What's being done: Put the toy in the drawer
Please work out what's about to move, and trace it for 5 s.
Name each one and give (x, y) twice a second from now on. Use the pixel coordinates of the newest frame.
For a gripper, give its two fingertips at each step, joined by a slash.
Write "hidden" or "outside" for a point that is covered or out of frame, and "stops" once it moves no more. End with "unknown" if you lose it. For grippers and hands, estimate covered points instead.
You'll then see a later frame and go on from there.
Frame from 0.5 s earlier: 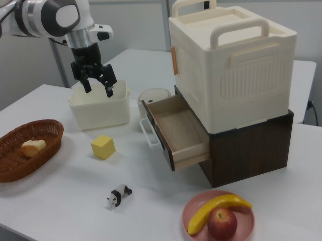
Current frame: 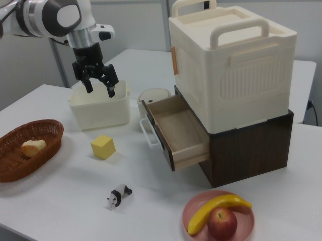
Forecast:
panda toy: (119, 195) (119, 195) (119, 195) (119, 195) (119, 195) (120, 194) (121, 190) (119, 161) (127, 142) (146, 134) (165, 126)
gripper: (113, 97)/(93, 93) (112, 117)/(93, 110) (107, 152)/(89, 143) (120, 180)/(102, 170) (134, 195)/(117, 184) (130, 194)/(122, 189) (131, 189)/(123, 184) (130, 152)/(122, 147) (130, 127)/(123, 121) (146, 115)/(139, 108) (167, 116)/(160, 108)

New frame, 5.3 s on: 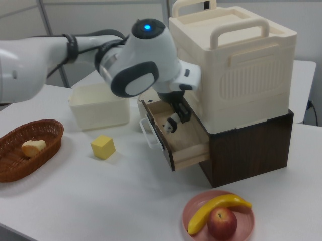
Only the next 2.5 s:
panda toy: (175, 122) (177, 131) stops
gripper: (186, 121)/(179, 113) (187, 127)/(177, 115) (183, 125)/(169, 109) (155, 96)/(139, 82) (121, 97)/(100, 91) (108, 102)/(88, 99)

